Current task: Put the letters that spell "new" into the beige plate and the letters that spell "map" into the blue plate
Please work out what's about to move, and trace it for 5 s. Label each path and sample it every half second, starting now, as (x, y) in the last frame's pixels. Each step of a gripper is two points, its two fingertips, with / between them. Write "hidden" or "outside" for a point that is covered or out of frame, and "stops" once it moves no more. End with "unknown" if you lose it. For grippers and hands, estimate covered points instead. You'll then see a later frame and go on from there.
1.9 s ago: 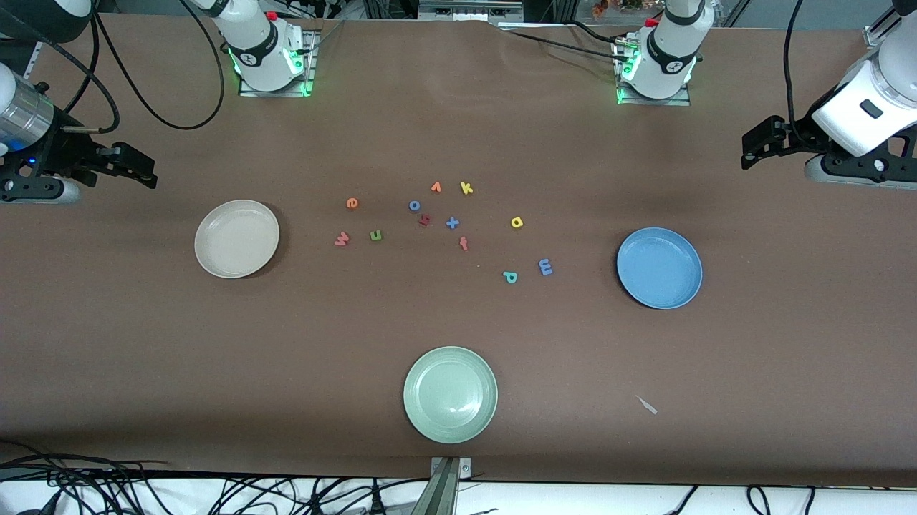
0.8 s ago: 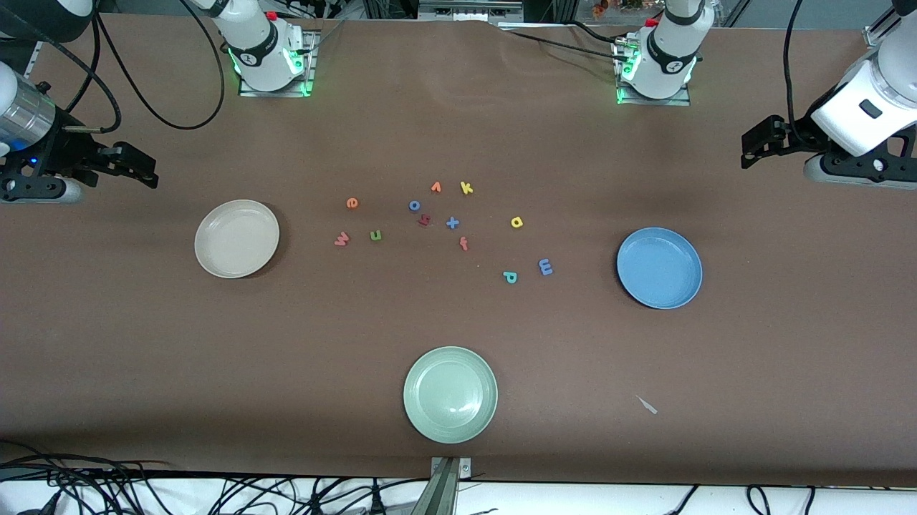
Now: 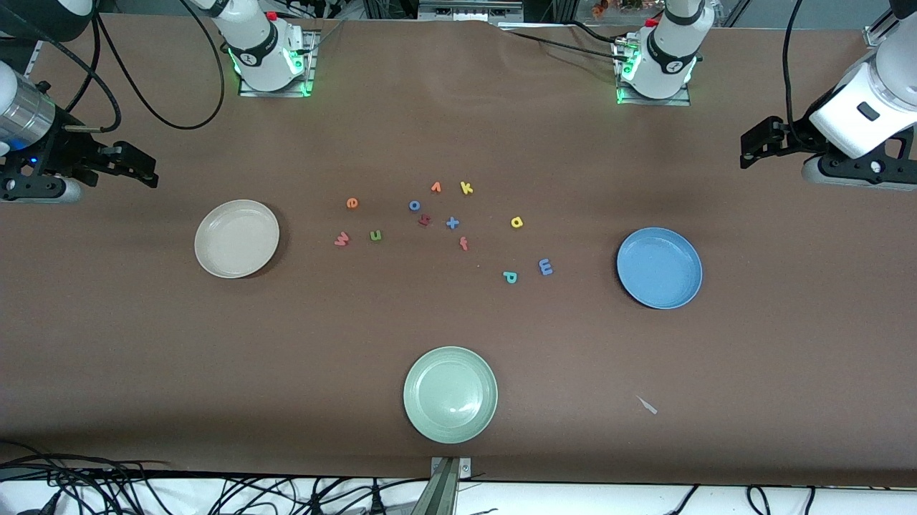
robot's left gripper: (743, 163)/(801, 168) (707, 178)/(761, 185) (614, 225)/(662, 222) (542, 260)/(582, 251) (524, 269)/(561, 258) (524, 271)/(559, 260) (528, 271)/(550, 264) (535, 271)/(545, 268) (566, 280)/(576, 277) (640, 285)/(651, 284) (660, 281)/(677, 281)
robot's right gripper: (99, 182)/(154, 183) (100, 182)/(154, 183) (119, 189)/(173, 188) (183, 224)/(232, 219) (250, 252)/(291, 258) (295, 242)/(330, 253) (319, 235)/(350, 250) (328, 234)/(354, 248) (338, 241)/(347, 246) (318, 240)/(328, 245) (262, 232)/(273, 234)

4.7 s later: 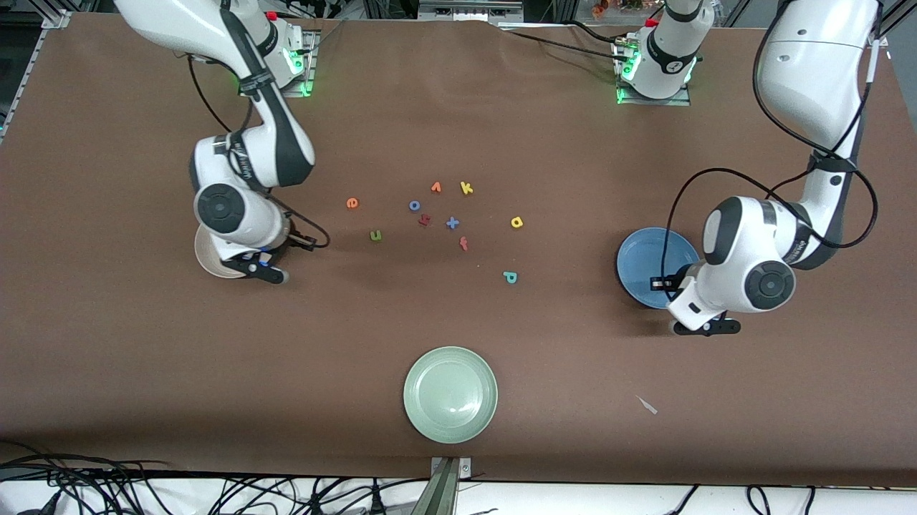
teal letter p: (510, 276) (510, 276) (510, 276) (510, 276) hidden hidden hidden (534, 315) (534, 315) hidden hidden
robot's left gripper: (657, 283)/(669, 283) (642, 279)/(668, 280) (563, 269)/(601, 263) (514, 271)/(549, 259) (498, 273)/(526, 261) (499, 275)/(523, 263) (500, 277)/(521, 267) (511, 277)/(515, 275) (509, 286)/(514, 284) (514, 291)/(528, 292) (517, 308)/(553, 310)
robot's right gripper: (292, 239)/(303, 243) (252, 231)/(263, 232) (233, 227)/(256, 228) (278, 213)/(317, 213) (317, 200)/(355, 198) (323, 198)/(359, 196) (330, 203)/(363, 200) (338, 202)/(362, 200) (342, 203)/(360, 201) stops

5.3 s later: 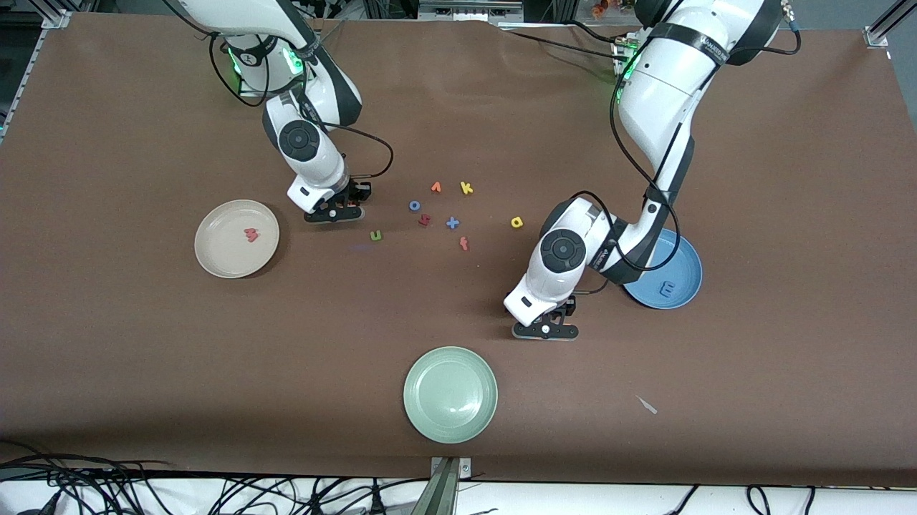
orange letter e: (351, 203) hidden hidden (261, 240) hidden hidden (264, 240) stops
robot's left gripper: (517, 313)/(552, 315) (519, 315)/(547, 317) (522, 316)/(540, 317) (527, 319)/(538, 320) (564, 310)/(577, 310) (625, 303)/(638, 304) (644, 279)/(656, 281) (643, 272)/(663, 275) (601, 252)/(642, 258) (546, 234)/(586, 237) (506, 231)/(542, 226)
robot's right gripper: (346, 204)/(356, 203) (340, 206)/(351, 205) (278, 216)/(290, 214) (242, 228)/(255, 227) (242, 234)/(276, 232) (297, 230)/(335, 226) (339, 233)/(376, 229) (352, 232)/(387, 228) (359, 233)/(387, 229) (364, 234)/(384, 231) (368, 234)/(380, 233)

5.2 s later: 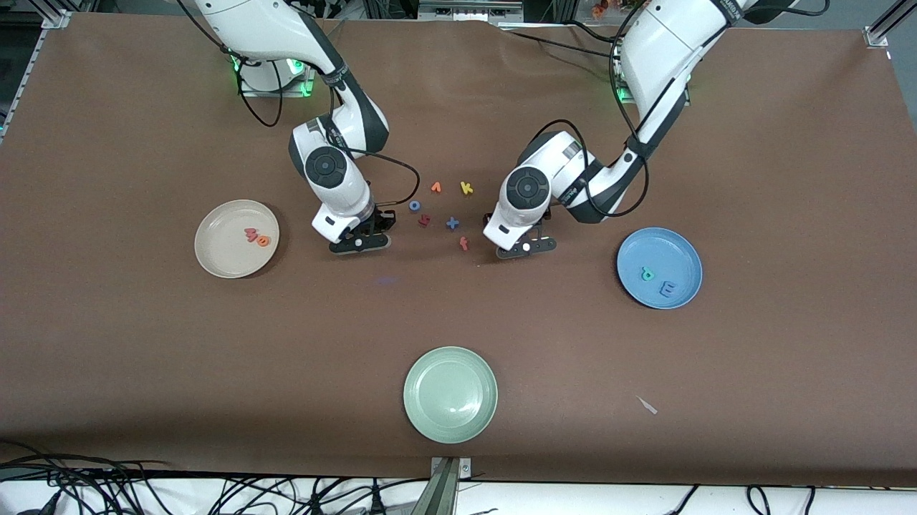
robot's left gripper: (497, 226)/(532, 220) (498, 224)/(528, 219) (505, 225)/(520, 222) (507, 224)/(517, 222) (530, 232)/(542, 230) (596, 257)/(608, 257) (646, 266)/(657, 267) (640, 261)/(671, 264) (645, 259)/(686, 262) (652, 258)/(694, 261) (681, 243)/(734, 248)
robot's right gripper: (370, 234)/(379, 233) (339, 236)/(349, 234) (270, 230)/(281, 228) (240, 229)/(260, 228) (219, 224)/(262, 220) (202, 208)/(250, 202) (173, 202)/(225, 193) (117, 178)/(175, 171) (91, 168)/(148, 165) (83, 170)/(141, 167) (80, 170)/(138, 168)

